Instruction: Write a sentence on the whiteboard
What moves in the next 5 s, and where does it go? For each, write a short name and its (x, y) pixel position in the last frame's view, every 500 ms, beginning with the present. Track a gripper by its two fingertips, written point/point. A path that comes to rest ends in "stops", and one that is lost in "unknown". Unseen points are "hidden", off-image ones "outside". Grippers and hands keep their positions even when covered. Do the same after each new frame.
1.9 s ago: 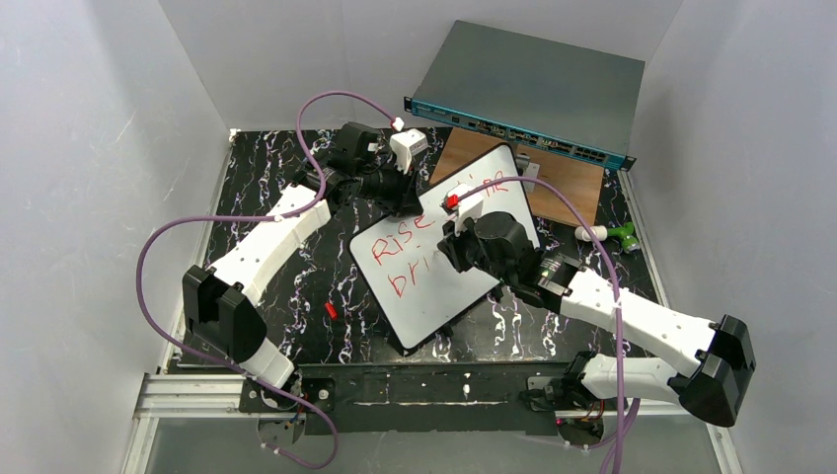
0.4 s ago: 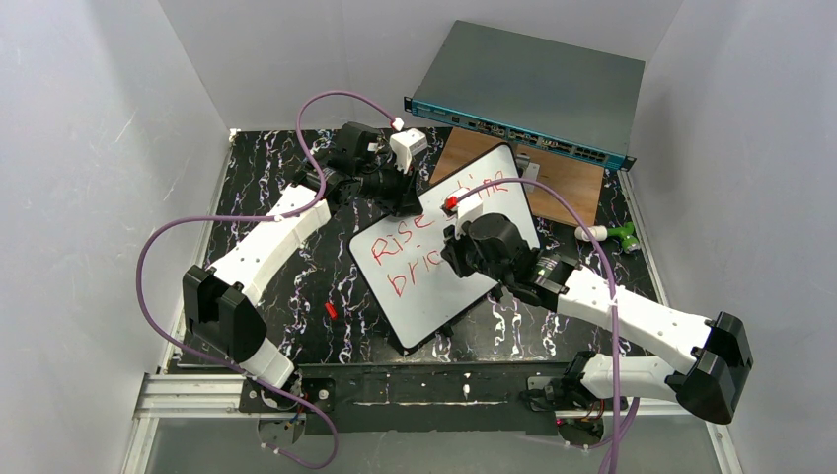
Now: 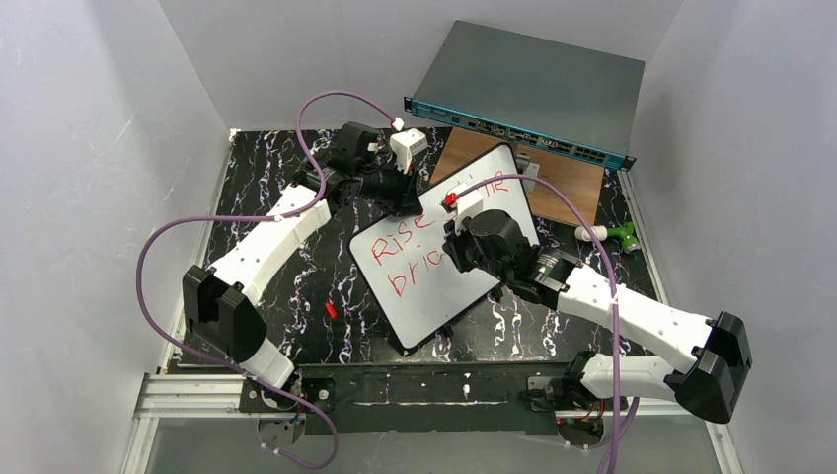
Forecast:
robot's right gripper: (445, 243)/(447, 242) (442, 240)/(444, 239) (442, 240)/(444, 239) (445, 249)/(447, 247) (446, 258)/(448, 256) (440, 255)/(442, 254) (460, 235)/(462, 233) (454, 224)/(456, 223) (477, 229)/(479, 228) (467, 237)/(468, 236) (461, 230)/(462, 229)

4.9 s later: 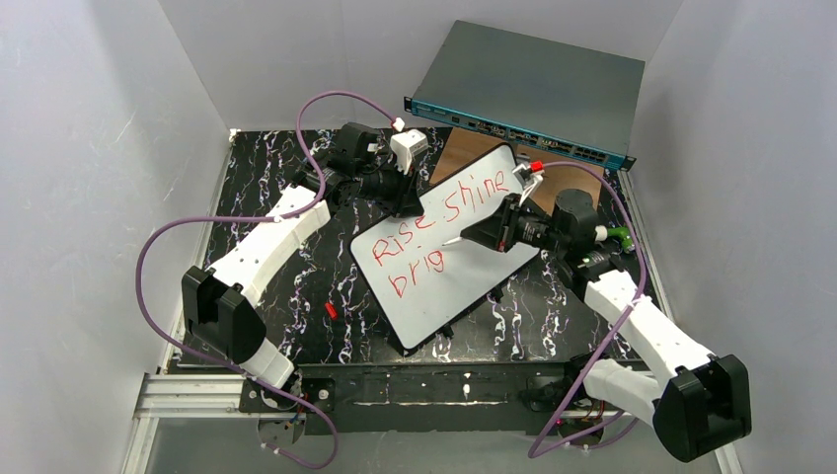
white marker pen: (468, 236) (467, 228) (469, 240) (472, 251) (472, 250) (473, 236) (475, 232) (477, 242) (479, 248) (483, 243) (485, 238)
robot's right gripper: (462, 230)/(463, 229) (460, 230)/(461, 229) (461, 222)/(462, 221) (463, 231)/(464, 231) (465, 246)/(466, 246) (465, 236)/(467, 236) (466, 226)/(467, 226) (469, 228)/(471, 228) (471, 243)/(473, 243) (473, 248)/(475, 248) (480, 233)/(481, 233)

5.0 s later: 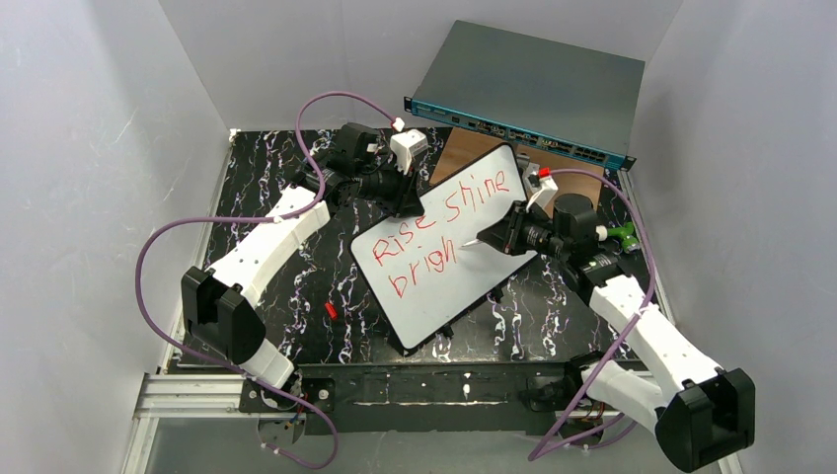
white marker pen: (485, 238) (482, 234) (479, 230) (482, 226) (489, 221) (490, 218) (485, 214) (483, 212) (485, 222) (488, 233) (490, 243)
robot's right gripper: (480, 233)/(481, 232) (474, 225)/(476, 225) (472, 224)/(474, 224) (477, 220)/(479, 221) (486, 216)/(488, 216) (488, 215)/(490, 215) (480, 212)/(481, 212) (477, 208)/(479, 208) (477, 218)/(479, 218) (479, 238)/(481, 238) (485, 242)/(487, 242)

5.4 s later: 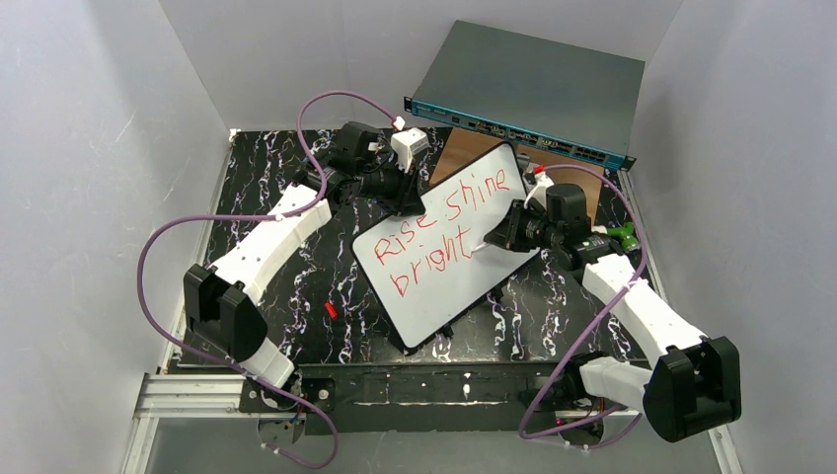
white marker pen: (493, 240) (495, 231) (501, 224) (505, 228) (507, 235) (504, 237) (501, 236) (503, 238) (520, 229) (527, 240) (528, 244)
robot's right gripper: (487, 236)/(488, 236) (487, 222)/(489, 222) (497, 218)/(498, 218) (505, 230)/(507, 230) (503, 239)/(505, 239) (497, 232)/(499, 232) (495, 232)/(497, 232) (498, 234)/(499, 234) (519, 225)/(521, 225) (521, 235)/(523, 235) (521, 238)/(523, 238)

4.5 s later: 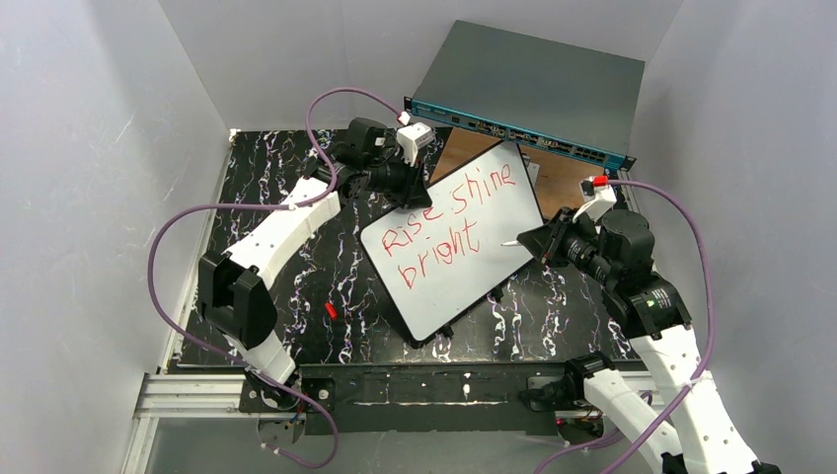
robot's left gripper: (427, 201)/(431, 203) (421, 203)/(426, 207) (415, 204)/(423, 210) (411, 206)/(421, 213) (412, 208)/(424, 218) (410, 215)/(424, 226) (409, 218)/(426, 233) (406, 218)/(430, 239) (370, 160)/(403, 174) (292, 181)/(337, 179) (271, 258)/(307, 245)

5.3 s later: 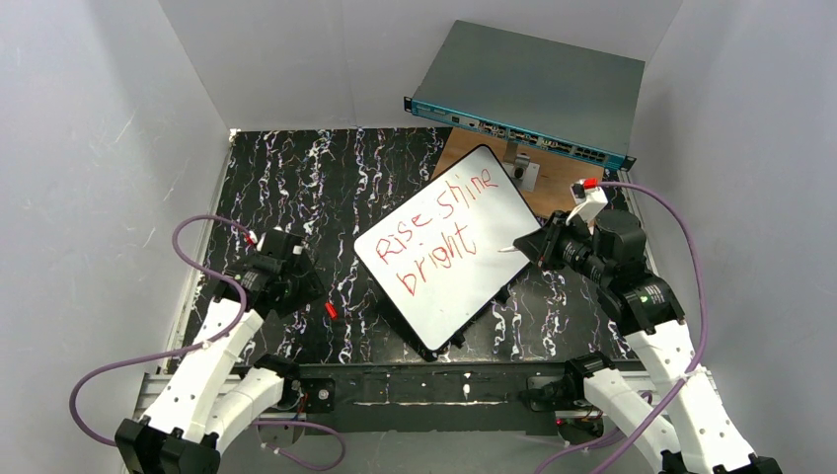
white marker pen: (523, 245) (524, 245) (524, 245) (524, 245) (524, 244) (524, 241) (524, 238) (507, 232) (486, 233) (465, 236) (456, 235)
red marker cap: (331, 310) (332, 311) (332, 312) (333, 313) (338, 311) (343, 300) (345, 283) (349, 276) (374, 266) (406, 256) (416, 253)
robot's left gripper: (301, 303)/(322, 291) (321, 314)/(332, 305) (323, 313)/(333, 306) (327, 312)/(336, 306) (335, 306)/(339, 303) (337, 300)/(340, 299) (342, 276)/(345, 276) (350, 271)/(351, 273) (396, 265)/(397, 267) (416, 251)/(416, 253) (420, 249)/(420, 252)
robot's right gripper: (517, 240)/(519, 239) (518, 241)/(520, 240) (518, 239)/(520, 239) (519, 240)/(521, 240) (518, 236)/(520, 236) (521, 235)/(523, 235) (517, 229)/(519, 229) (496, 223)/(498, 222) (468, 216)/(469, 215) (450, 229)/(450, 228) (445, 224)/(446, 223)

